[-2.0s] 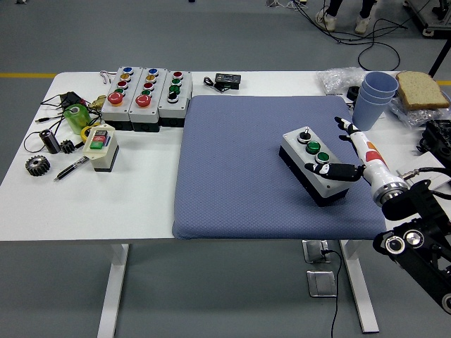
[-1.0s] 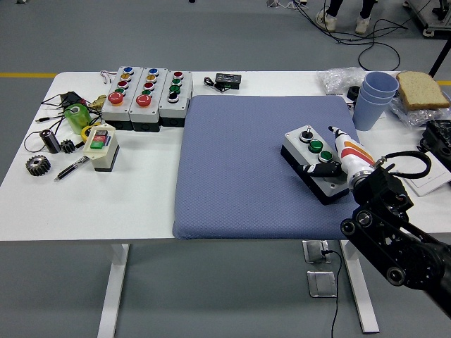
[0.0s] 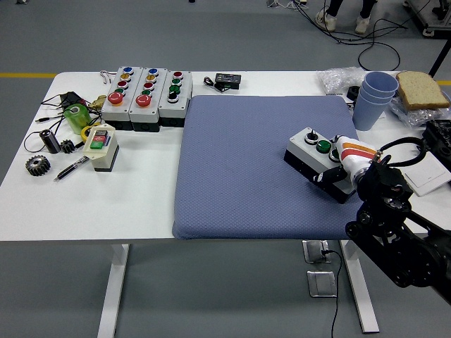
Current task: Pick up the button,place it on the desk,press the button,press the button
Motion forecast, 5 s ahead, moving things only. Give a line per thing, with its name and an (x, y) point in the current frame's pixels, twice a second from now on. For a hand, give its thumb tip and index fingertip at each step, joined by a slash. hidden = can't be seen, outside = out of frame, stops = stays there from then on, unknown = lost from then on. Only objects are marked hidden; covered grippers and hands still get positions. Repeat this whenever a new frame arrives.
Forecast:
grey four-button control box: (326, 165) (308, 153) (263, 162) (254, 181) (256, 186) (261, 188) stops
white and black robot hand: (310, 180)/(334, 139) (298, 171)/(312, 128) (258, 185)/(256, 135) (252, 201)/(244, 155) (255, 205)/(245, 161) (259, 207)/(247, 157) (264, 194)/(255, 135) (278, 183)/(275, 131) (285, 195)/(285, 158) (286, 202)/(285, 167) (287, 208)/(288, 175)

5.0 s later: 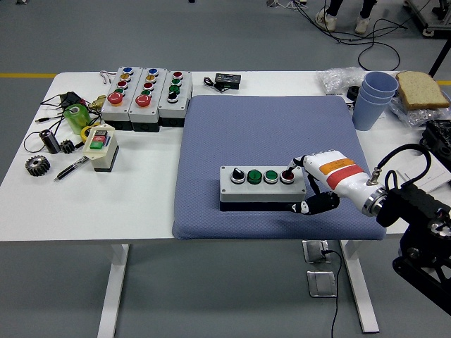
white and black robot hand: (287, 208)/(288, 175) (286, 211)/(289, 180) (275, 203)/(278, 171) (269, 206)/(272, 175) (266, 188)/(274, 158) (295, 147)/(306, 116) (354, 142)/(351, 110) (365, 145)/(357, 114) (360, 144)/(354, 119) stops

